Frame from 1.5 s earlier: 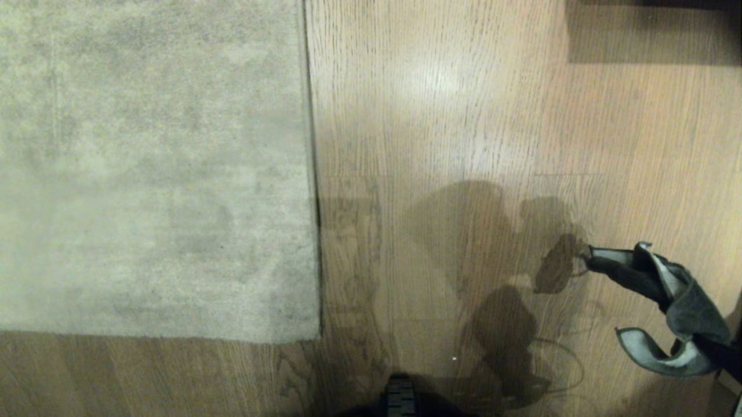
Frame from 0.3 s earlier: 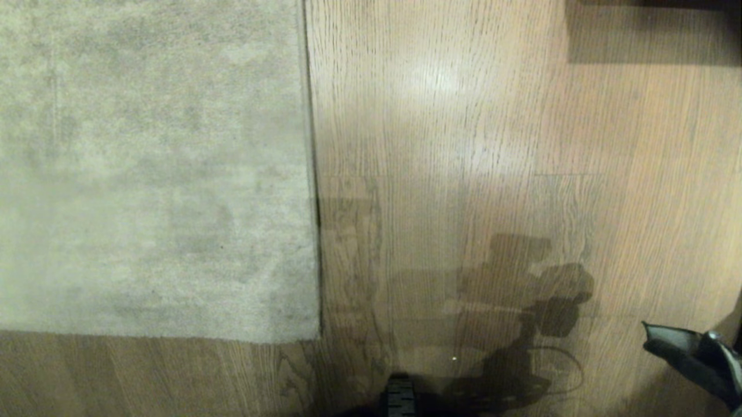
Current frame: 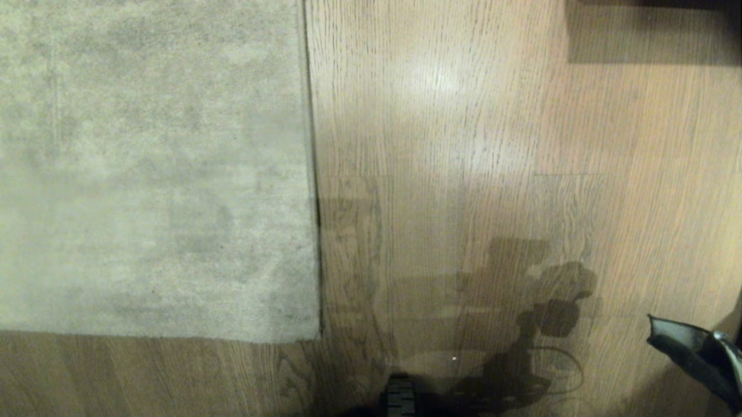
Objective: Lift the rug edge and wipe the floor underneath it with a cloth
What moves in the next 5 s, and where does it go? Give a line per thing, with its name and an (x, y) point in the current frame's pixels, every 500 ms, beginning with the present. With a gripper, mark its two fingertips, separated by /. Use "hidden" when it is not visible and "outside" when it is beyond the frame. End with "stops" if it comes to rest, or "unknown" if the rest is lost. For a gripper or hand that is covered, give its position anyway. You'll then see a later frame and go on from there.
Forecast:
gray cloth with black trim: (706, 358) (702, 357) (698, 357) (686, 357) (693, 350) stops

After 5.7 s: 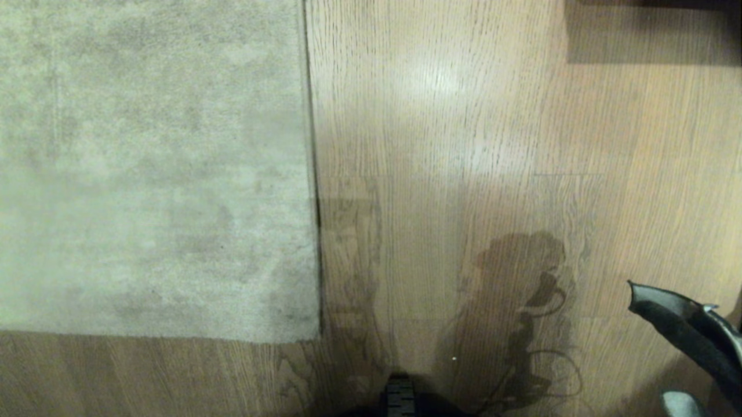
robot's left gripper: outside (21, 398)/(23, 399) (115, 367)/(116, 368) (216, 323)/(217, 323) (281, 315)/(298, 321) (263, 300)/(303, 321) (257, 266)/(300, 294) (272, 253)/(316, 278) (282, 238)/(324, 262) (252, 240)/(292, 270) (208, 255)/(248, 290)

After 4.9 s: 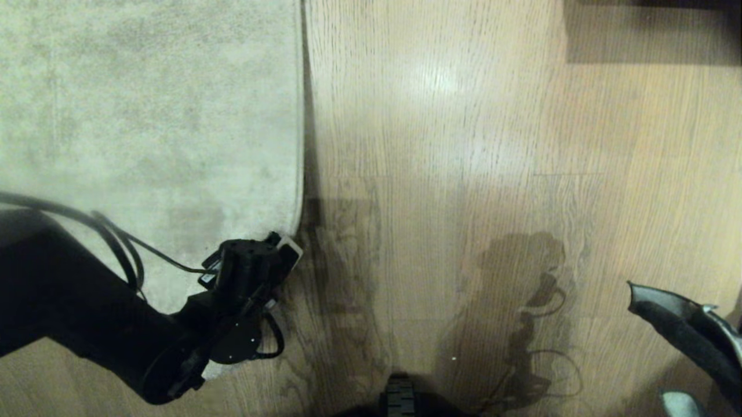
robot's left gripper: (220, 253)/(261, 287) (189, 247)/(227, 288) (187, 230)/(223, 277) (183, 247)/(221, 294) (180, 284)/(221, 328) (189, 292)/(221, 327) (205, 285)/(227, 308) (211, 281)/(232, 303) (210, 278)/(237, 307) (213, 272)/(249, 312) (222, 263)/(261, 305)

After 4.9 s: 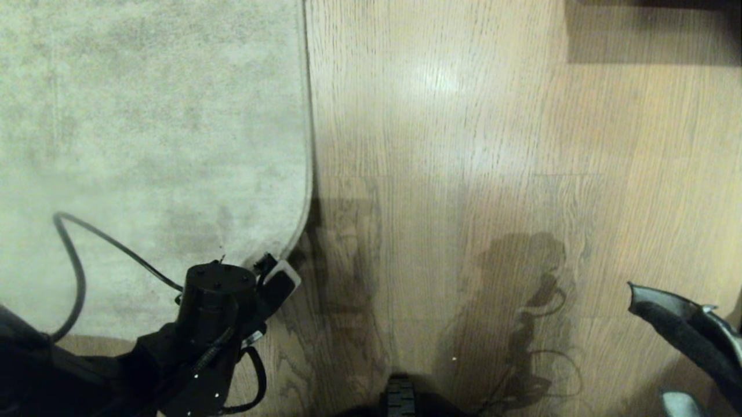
light gray rug: (148, 167) (148, 167) (147, 167) (143, 166) (140, 165) (139, 163) (137, 162) (132, 161) (132, 159) (135, 155) (136, 152)
robot's left gripper: (221, 264)/(259, 306) (233, 263)/(266, 299) (242, 288)/(245, 291) (228, 308)/(232, 311) (219, 309)/(223, 311) (200, 304)/(205, 306) (192, 299)/(197, 301) (169, 305)/(174, 307) (163, 299)/(168, 301) (158, 255)/(163, 258) (152, 221)/(157, 224)

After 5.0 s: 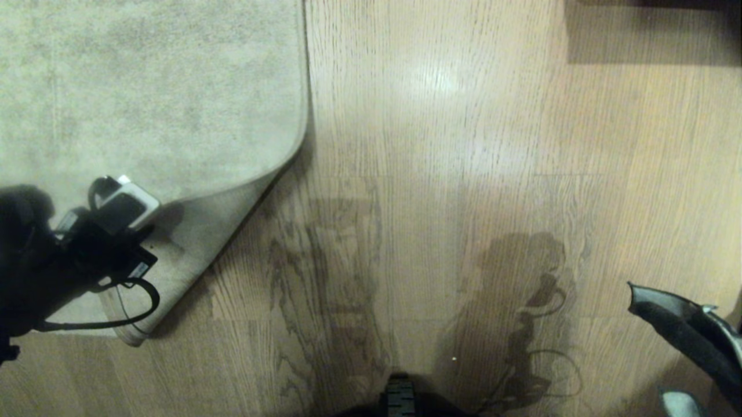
robot's left gripper: (152, 221)/(157, 224) (137, 220)/(142, 223) (121, 234)/(126, 236) (111, 251)/(117, 254) (103, 255)/(109, 258) (101, 257)/(107, 260) (102, 258)/(107, 261) (102, 261)/(107, 264) stops

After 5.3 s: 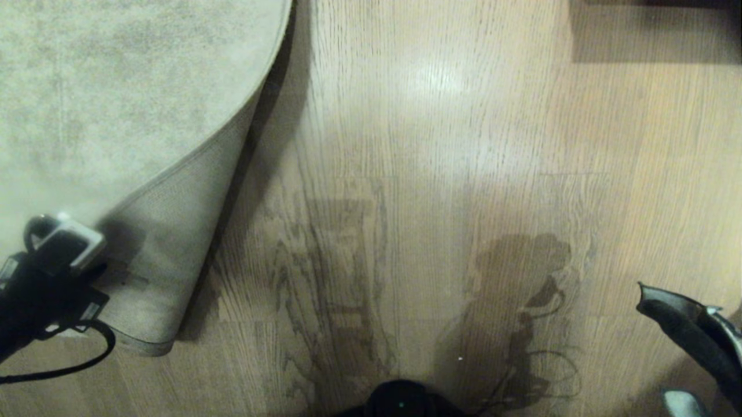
light gray rug: (124, 158) (128, 164) (130, 169) stops
robot's left gripper: (101, 266)/(107, 268) (102, 266)/(107, 269) (101, 273)/(107, 276) (99, 286)/(104, 288) (91, 286)/(96, 288) (86, 286)/(92, 289) (92, 295)/(97, 297) (103, 294)/(109, 296) stops

